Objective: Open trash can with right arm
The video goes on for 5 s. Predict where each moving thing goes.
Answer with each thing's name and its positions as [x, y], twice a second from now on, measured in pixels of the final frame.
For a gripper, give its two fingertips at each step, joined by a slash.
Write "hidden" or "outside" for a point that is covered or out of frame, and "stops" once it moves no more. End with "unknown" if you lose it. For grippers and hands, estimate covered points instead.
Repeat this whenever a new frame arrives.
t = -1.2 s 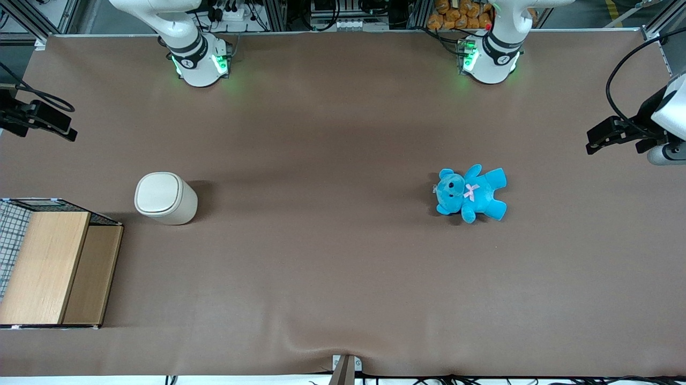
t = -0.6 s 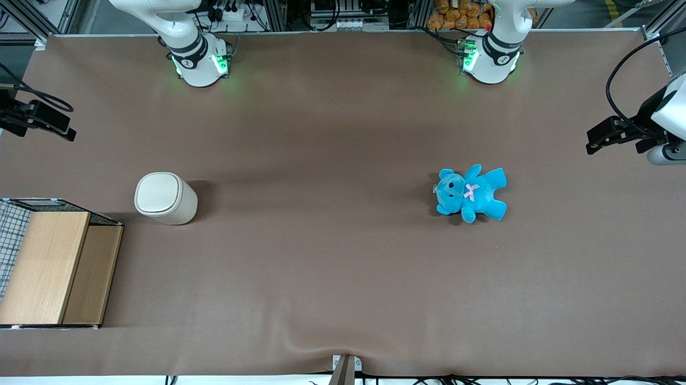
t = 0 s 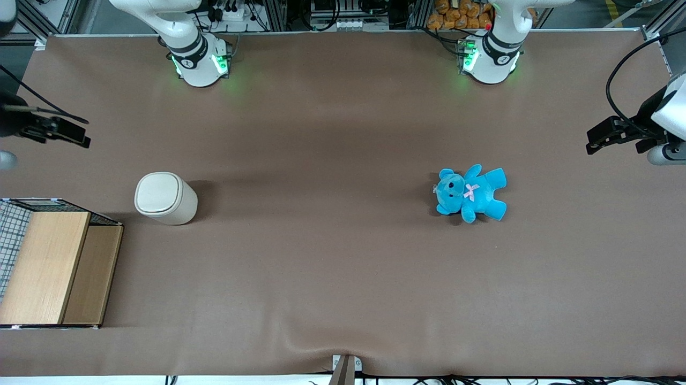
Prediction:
gripper: [49, 140]/[88, 143] [99, 155]/[104, 156] [128, 173]/[128, 173] [138, 182]/[138, 182] [144, 187]/[144, 187] [146, 187]/[146, 187] [131, 183]/[132, 183] [89, 180]/[99, 180] [47, 167]/[86, 169] [28, 148]/[71, 149] [23, 136]/[66, 140]

